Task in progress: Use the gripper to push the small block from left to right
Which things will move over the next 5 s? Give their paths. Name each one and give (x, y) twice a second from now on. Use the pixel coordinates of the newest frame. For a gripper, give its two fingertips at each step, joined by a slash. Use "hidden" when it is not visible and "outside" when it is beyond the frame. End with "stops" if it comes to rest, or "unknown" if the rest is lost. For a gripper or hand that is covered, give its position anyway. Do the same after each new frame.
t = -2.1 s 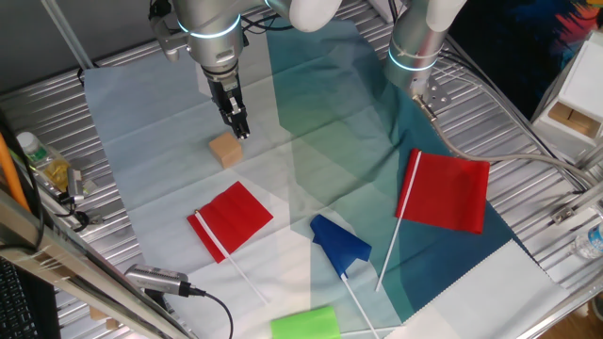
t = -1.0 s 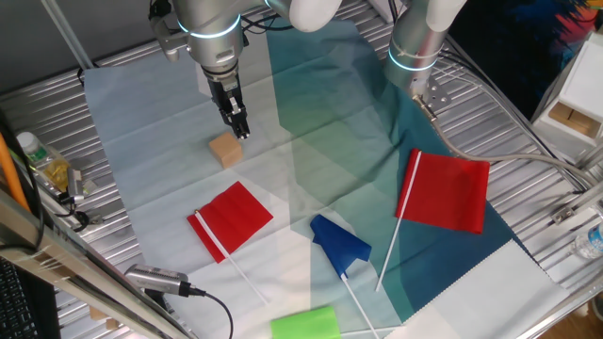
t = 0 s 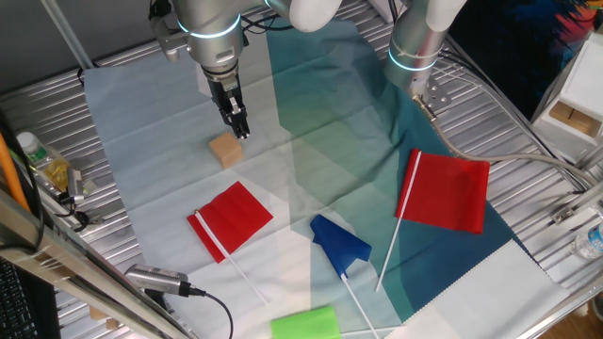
gripper: (241, 139)/(224, 110) (241, 137)/(225, 114) (237, 133)/(229, 123) (234, 128)/(234, 128) (233, 128)/(233, 128) (227, 120)/(227, 120) (210, 106)/(210, 106) (201, 98)/(201, 98) stops

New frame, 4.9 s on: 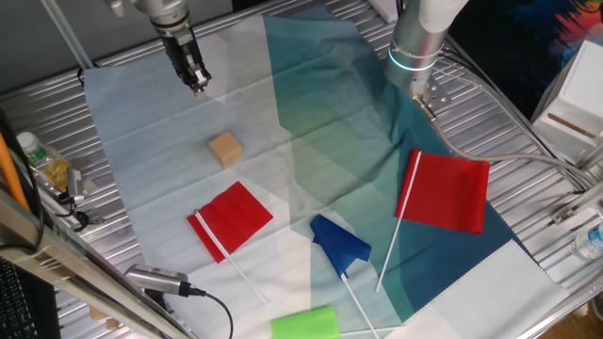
gripper: (200, 97)/(200, 97) (201, 97)/(201, 97) (201, 97)/(201, 97) (199, 105)/(199, 105) (207, 123)/(207, 123) (211, 129)/(211, 129) (215, 129)/(215, 129) stops

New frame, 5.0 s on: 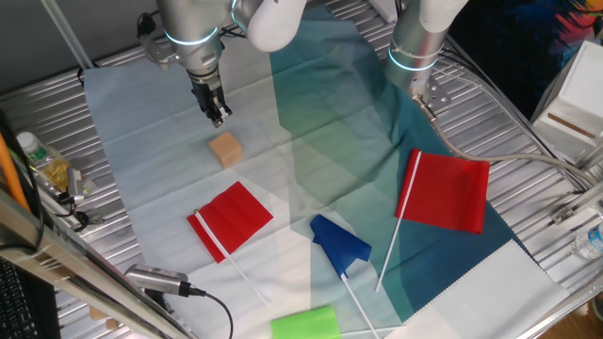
small wooden block: (226, 150) (226, 150) (226, 150) (226, 150) (226, 150) (226, 150) (226, 150) (226, 150) (227, 151) (230, 154) (236, 161)
gripper: (218, 129)/(218, 129) (218, 128)/(218, 128) (218, 128)/(218, 128) (219, 125)/(219, 125) (213, 128)/(213, 128) (212, 132)/(212, 132) (214, 134)/(214, 134) (216, 138)/(216, 138) (219, 142)/(219, 142) (223, 150)/(223, 150) (230, 156)/(230, 156)

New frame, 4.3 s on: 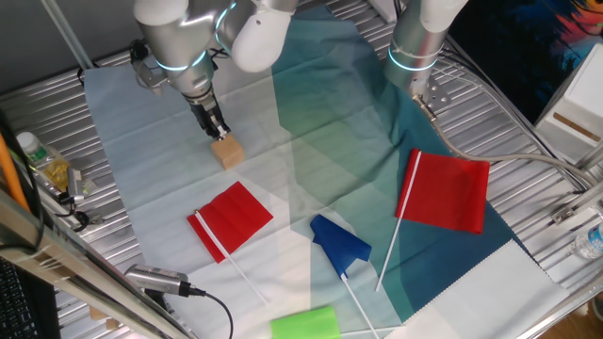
small wooden block: (228, 152) (233, 159) (239, 166) (244, 172) (247, 175) (249, 178) (250, 179) (252, 182) (254, 186) stops
gripper: (220, 145)/(220, 145) (226, 153)/(226, 153) (232, 159)/(232, 159) (236, 164)/(236, 164) (238, 168)/(238, 168) (239, 170)/(239, 170) (241, 171)/(241, 171) (246, 177)/(246, 177) stops

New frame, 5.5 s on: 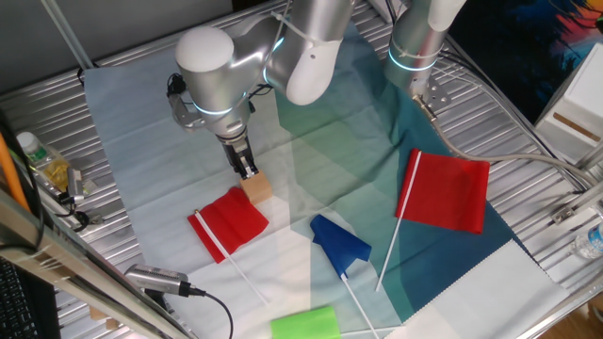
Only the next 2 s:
gripper: (246, 179)/(246, 179) (245, 172)/(245, 172) (243, 154)/(243, 154) (231, 144)/(231, 144) (232, 134)/(232, 134)

